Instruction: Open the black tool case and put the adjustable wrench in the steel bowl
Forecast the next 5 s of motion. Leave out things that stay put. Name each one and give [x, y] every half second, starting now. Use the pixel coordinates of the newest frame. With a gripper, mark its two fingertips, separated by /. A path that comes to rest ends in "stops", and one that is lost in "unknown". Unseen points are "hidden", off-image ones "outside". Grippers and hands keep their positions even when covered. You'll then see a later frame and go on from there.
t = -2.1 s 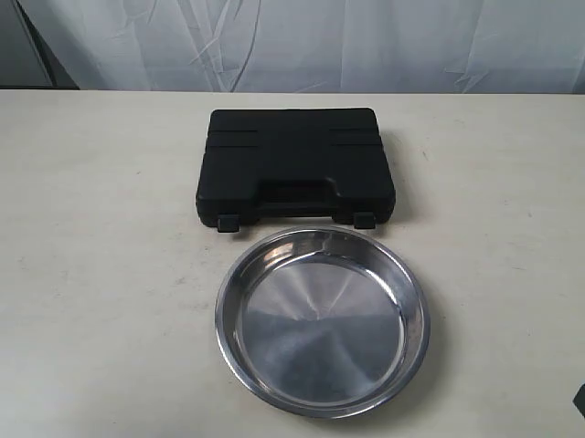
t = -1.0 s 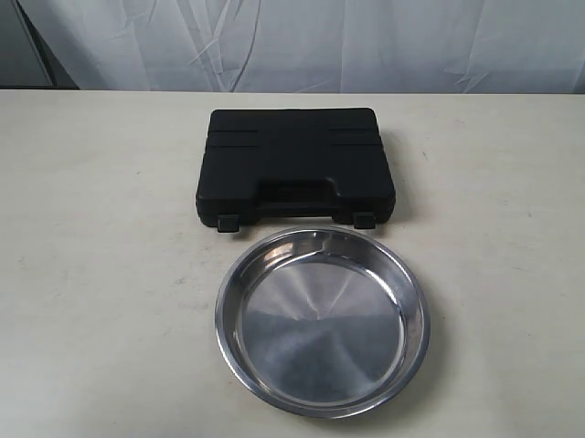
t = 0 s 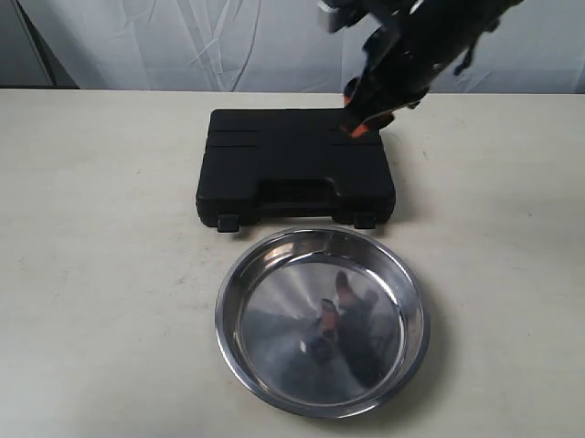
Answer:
round steel bowl: [322, 321] [322, 321] [322, 321] [322, 321] [322, 321] [322, 321] [322, 321] [317, 331] [312, 339] stops
robot's right gripper: [339, 132]/[361, 111] [289, 208]/[299, 182] [295, 220]/[300, 204] [293, 220]/[299, 201] [290, 224]/[297, 205] [295, 229]/[300, 213] [291, 228]/[296, 215] [278, 229]/[284, 218] [281, 228]/[286, 218] [286, 226]/[290, 216] [282, 221]/[288, 205]

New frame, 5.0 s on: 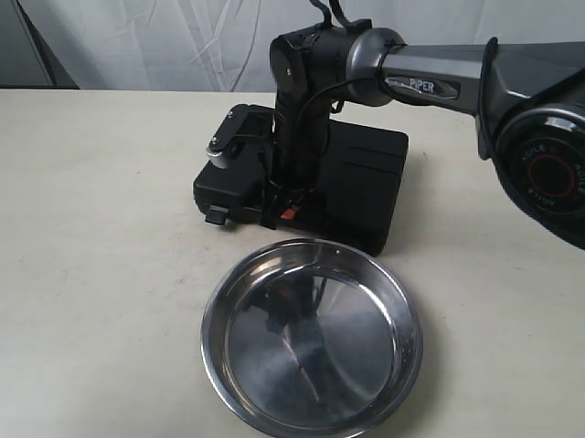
black tool case: [302, 177] [302, 177] [302, 176] [310, 166] [324, 148] [396, 128] [431, 123] [441, 121] [450, 116] [453, 120] [454, 143]
black-handled adjustable wrench: hidden hidden hidden hidden [330, 179] [375, 168] [397, 162] [399, 161] [399, 157] stops
robot's right gripper: [282, 221]/[288, 205] [280, 225]/[290, 204] [286, 229]/[290, 219] [278, 191]/[283, 180] [318, 83]/[323, 72] [436, 19]/[445, 11] [466, 14]/[476, 6] [491, 30]/[523, 6] [522, 15]/[540, 4] [519, 17]/[546, 0] [496, 16]/outside

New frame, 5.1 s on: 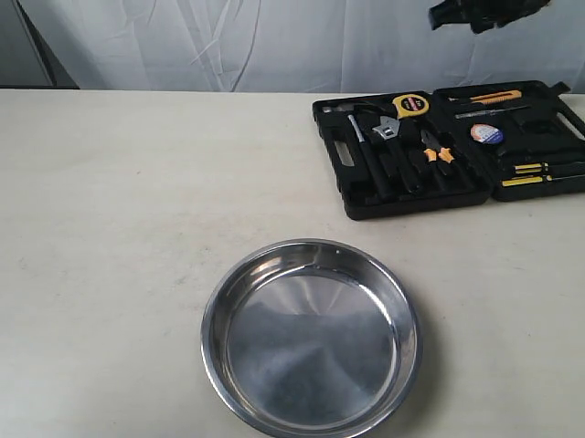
black-handled adjustable wrench: [399, 155] [399, 155] [399, 155] [399, 155] [399, 156] [403, 155] [403, 147] [358, 228] [316, 316] [320, 331] [321, 337]
robot's right gripper: [475, 24]/[503, 13] [368, 127]/[370, 126] [435, 77]/[437, 76] [377, 142]/[413, 133] [386, 153]/[402, 149] [389, 141]/[405, 138] [373, 132]/[388, 130] [327, 212]/[344, 205] [286, 314]/[302, 302] [291, 323]/[307, 311] [284, 330]/[314, 308]

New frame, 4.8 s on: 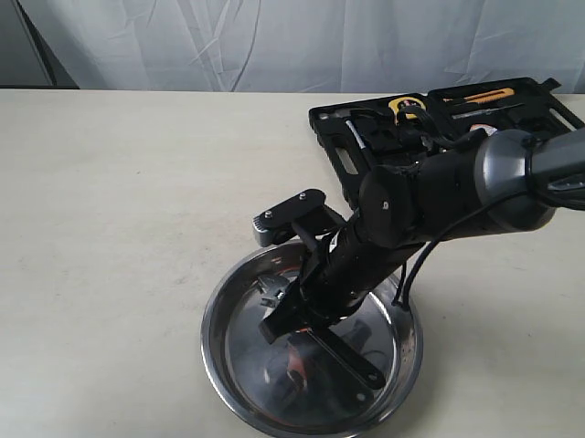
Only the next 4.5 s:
robot's right gripper: [291, 323]/[307, 311] [291, 292]/[294, 290] [313, 202]/[314, 202] [342, 170]/[342, 169] [567, 180]/[568, 179] outside stops

